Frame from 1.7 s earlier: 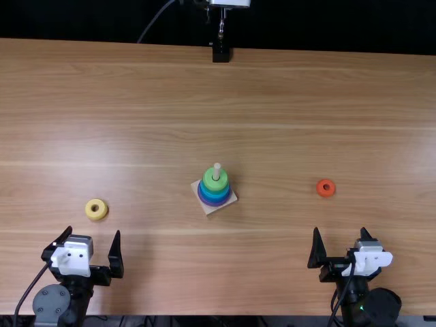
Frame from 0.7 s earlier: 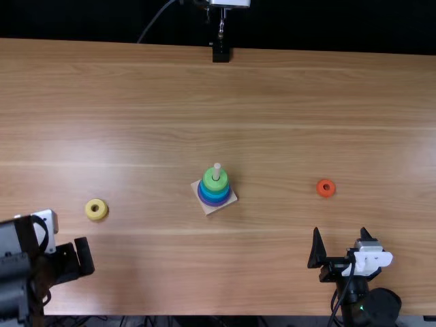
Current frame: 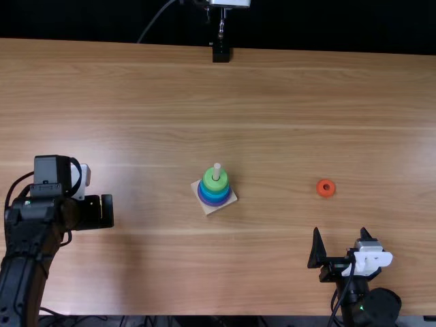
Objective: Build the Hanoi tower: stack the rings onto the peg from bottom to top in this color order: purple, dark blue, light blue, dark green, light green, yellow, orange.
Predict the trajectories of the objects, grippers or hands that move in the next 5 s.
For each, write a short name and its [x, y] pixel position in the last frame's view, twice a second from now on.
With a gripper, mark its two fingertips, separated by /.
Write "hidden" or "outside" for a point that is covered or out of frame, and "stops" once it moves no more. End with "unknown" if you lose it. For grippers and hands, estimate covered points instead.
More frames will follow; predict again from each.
robot's left gripper: [67, 214]/[110, 210] [71, 208]/[113, 210] [73, 208]/[114, 212] [74, 209]/[114, 213] [77, 203]/[113, 207] [86, 198]/[110, 201] [82, 205]/[117, 210] [85, 205]/[114, 210] [88, 215]/[109, 218] [92, 215]/[114, 220] [125, 186]/[147, 194]

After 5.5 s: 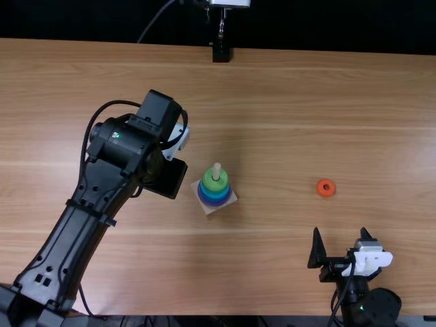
robot's left gripper: [154, 176]/[177, 184] [179, 165]/[202, 174] [196, 161]/[218, 170] [204, 162]/[226, 171] [208, 161]/[230, 170] [206, 161]/[233, 172] [202, 141]/[239, 154] [132, 108]/[179, 114] [68, 137]/[119, 137] [69, 208]/[115, 208] [72, 220]/[116, 221]

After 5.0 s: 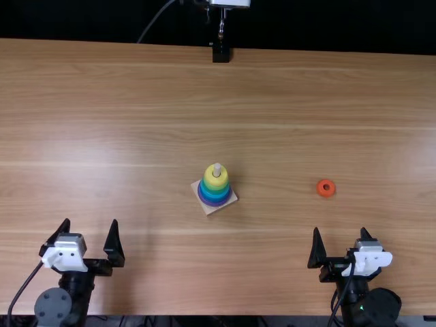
robot's left gripper: [72, 220]/[116, 221] [73, 230]/[117, 230] stops
robot's right gripper: [316, 228]/[360, 227] [316, 228]/[360, 227] [316, 228]/[360, 227] [316, 228]/[360, 227] [316, 228]/[361, 227] [352, 222]/[410, 223] [347, 185]/[400, 187] [342, 147]/[386, 160] [323, 175]/[363, 189] [312, 185]/[350, 199] [307, 182]/[343, 195]

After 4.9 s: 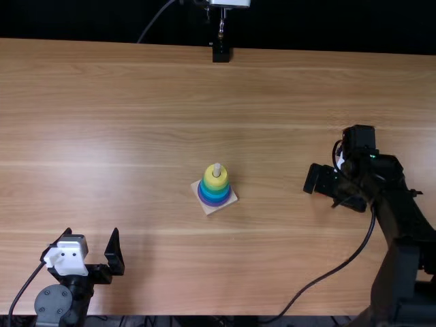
orange ring: [326, 188] [326, 188] [326, 188] [326, 188] [325, 187] [316, 180] [290, 176] hidden hidden hidden hidden
robot's right gripper: [307, 184]/[344, 197] [306, 179]/[342, 192] [305, 176]/[341, 188] [307, 178]/[338, 189] [313, 180]/[332, 187] [307, 169]/[324, 174] [272, 170]/[292, 169] [232, 165]/[252, 159] [215, 157]/[235, 150] [204, 162]/[224, 154] [202, 165]/[222, 158]

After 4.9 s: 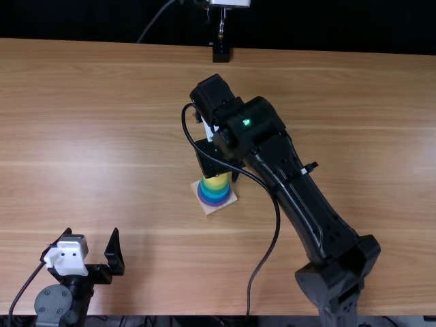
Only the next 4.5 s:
robot's right gripper: [202, 164]/[222, 157] [201, 169]/[227, 160] [187, 149]/[225, 137] [247, 102]/[292, 97] [335, 145]/[383, 150] [340, 201]/[388, 205] [328, 216]/[373, 220] [322, 225]/[365, 229] stops

